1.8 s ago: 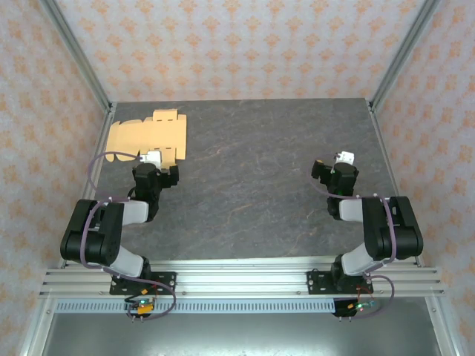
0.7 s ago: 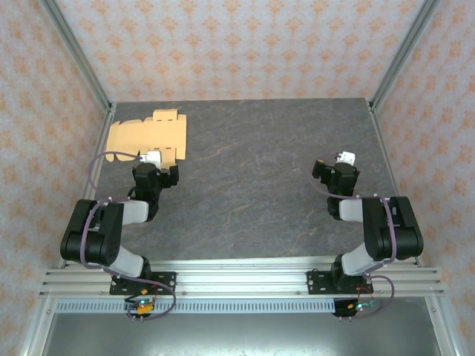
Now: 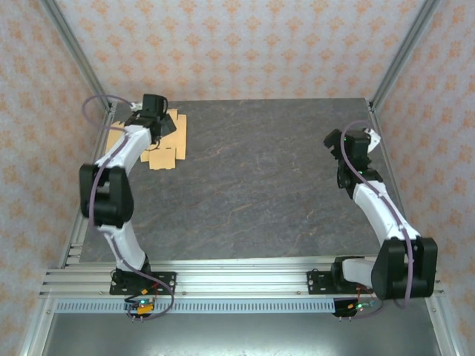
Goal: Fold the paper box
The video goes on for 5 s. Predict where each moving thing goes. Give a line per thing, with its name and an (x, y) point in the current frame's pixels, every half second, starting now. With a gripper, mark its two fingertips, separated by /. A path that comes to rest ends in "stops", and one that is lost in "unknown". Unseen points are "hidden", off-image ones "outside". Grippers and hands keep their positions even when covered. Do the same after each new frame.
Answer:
tan paper box blank: (148, 138) (177, 150) (205, 161) (234, 173) (234, 173) (242, 178) (252, 181) (250, 181) (247, 177) (246, 174) (246, 172)
robot's left gripper: (140, 137)/(164, 126) (168, 154)/(190, 148) (230, 170)/(252, 171) (231, 167)/(254, 169) (190, 189)/(213, 180) (200, 168)/(222, 160) (219, 153)/(241, 150) (229, 168)/(252, 167) (226, 175)/(249, 174) stops
robot's right gripper: (336, 136)/(356, 154) (314, 150)/(334, 166) (312, 143)/(332, 159) (288, 148)/(304, 157) (244, 167)/(257, 168) (251, 182)/(264, 186) (251, 177)/(265, 183) (284, 179)/(293, 192) (288, 167)/(292, 183) (290, 160)/(291, 175) (286, 158)/(285, 166)

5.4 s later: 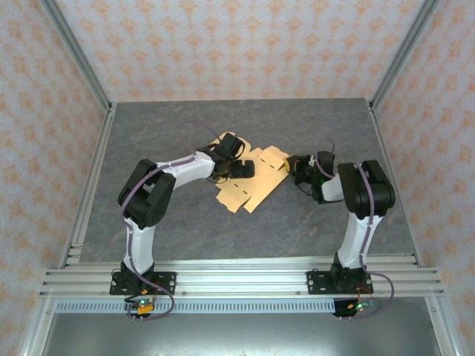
tan paper box blank: (245, 171) (256, 158) (271, 152) (272, 164) (272, 164) (274, 161) (274, 158) (273, 163) (271, 180) (270, 193) (270, 198)
robot's left gripper: (226, 173)/(249, 172) (208, 136)/(231, 128) (181, 158)/(201, 144) (182, 179)/(201, 164) (226, 192)/(242, 187) (238, 190)/(247, 187) (242, 190)/(251, 187) (230, 183)/(246, 179) (190, 157)/(213, 151) (209, 168)/(229, 167) (234, 178)/(239, 178)
robot's right gripper: (285, 159)/(285, 160) (291, 140)/(291, 141) (265, 140)/(268, 139) (239, 181)/(253, 174) (309, 160)/(324, 166) (310, 169)/(324, 178) (300, 178)/(304, 187) (296, 168)/(296, 168) (289, 160)/(289, 160) (276, 160)/(276, 159) (266, 164)/(266, 164)

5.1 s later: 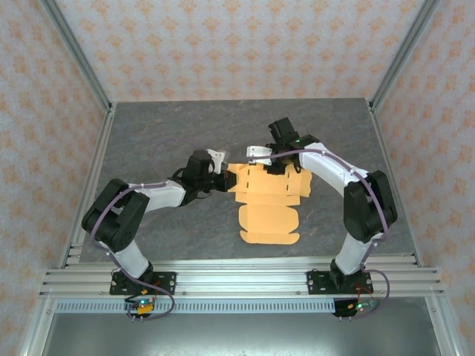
tan paper box blank: (269, 200) (269, 191) (272, 184) (272, 188) (272, 192) (268, 195) (263, 193) (259, 190) (255, 187) (250, 177) (247, 165)
robot's left gripper: (237, 178)/(238, 178) (237, 174)/(237, 174) (238, 171)/(238, 171) (236, 172)/(237, 172) (236, 176)/(236, 176) (236, 182)/(236, 182) (231, 182)/(231, 182) (227, 181)/(227, 181) (220, 177)/(223, 177) (200, 179)/(215, 177) (176, 181)/(193, 177)
robot's right gripper: (265, 165)/(265, 163) (262, 158)/(269, 148) (242, 188)/(257, 180) (248, 185)/(261, 182) (254, 180)/(269, 181) (260, 151)/(266, 170) (254, 146)/(256, 165) (250, 148)/(251, 160) (248, 152)/(248, 154) (243, 145)/(243, 146) (240, 143)/(240, 144)

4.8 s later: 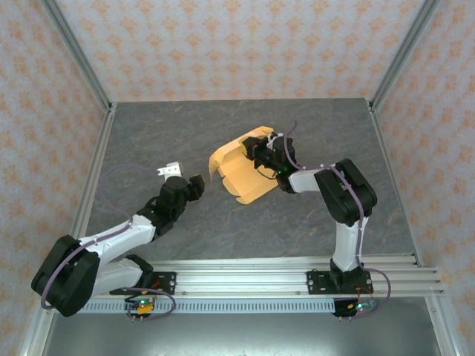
tan paper box blank: (247, 165) (247, 165) (248, 168) (249, 168) (249, 168) (249, 168) (249, 168) (251, 170) (251, 173) (250, 176) (249, 179)
robot's left gripper: (181, 180)/(198, 177) (185, 185)/(201, 182) (205, 176)/(214, 177) (219, 176)/(225, 177) (200, 176)/(216, 179) (202, 178)/(217, 181) (217, 175)/(225, 178) (220, 176)/(228, 179) (219, 174)/(226, 175) (221, 173)/(227, 173) (222, 169)/(225, 170)
robot's right gripper: (240, 141)/(240, 142) (240, 148)/(240, 149) (241, 149)/(241, 150) (241, 148)/(241, 149) (241, 148)/(241, 149) (240, 150)/(240, 150) (240, 151)/(240, 151) (242, 152)/(242, 152) (239, 154)/(239, 154) (243, 157)/(243, 157) (243, 157)/(243, 158)

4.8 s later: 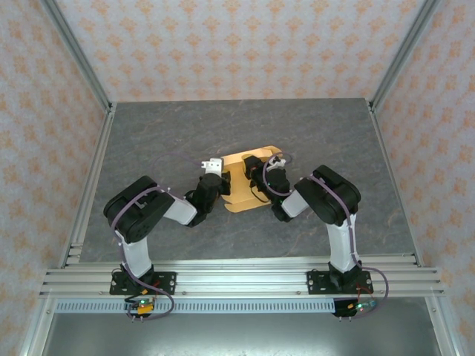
tan paper box blank: (249, 178) (248, 181) (247, 186) (248, 188) (247, 190) (247, 191) stops
robot's left gripper: (221, 170)/(226, 171) (223, 169)/(224, 169) (227, 169)/(228, 170) (230, 169)/(231, 170) (233, 170)/(233, 170) (232, 168)/(234, 169) (220, 170)/(230, 174) (209, 162)/(225, 169) (214, 165)/(226, 177) (217, 154)/(225, 170) (224, 154)/(227, 171)
robot's right gripper: (243, 157)/(243, 158) (243, 160)/(242, 163) (251, 168)/(254, 177) (263, 144)/(277, 152) (242, 161)/(253, 162) (241, 161)/(248, 163) (241, 162)/(247, 164) (241, 163)/(247, 164) (240, 165)/(247, 166) stops

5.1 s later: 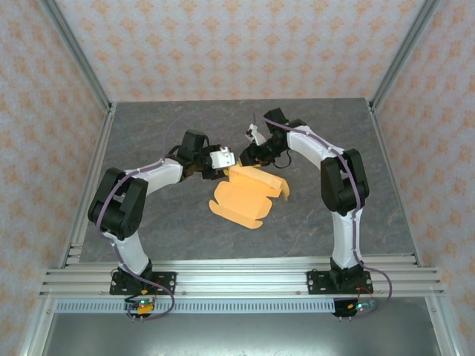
tan paper box blank: (248, 194) (254, 195) (254, 198) (250, 199) (249, 199) (250, 198) (249, 198) (247, 198) (245, 198) (246, 201) (248, 205)
robot's left gripper: (225, 155)/(228, 171) (232, 158)/(233, 174) (234, 168)/(235, 183) (234, 173)/(237, 189) (235, 168)/(243, 180) (230, 173)/(241, 181) (228, 179)/(238, 185) (228, 173)/(230, 174) (226, 173)/(226, 173) (234, 176)/(234, 177) (236, 178)/(240, 181)

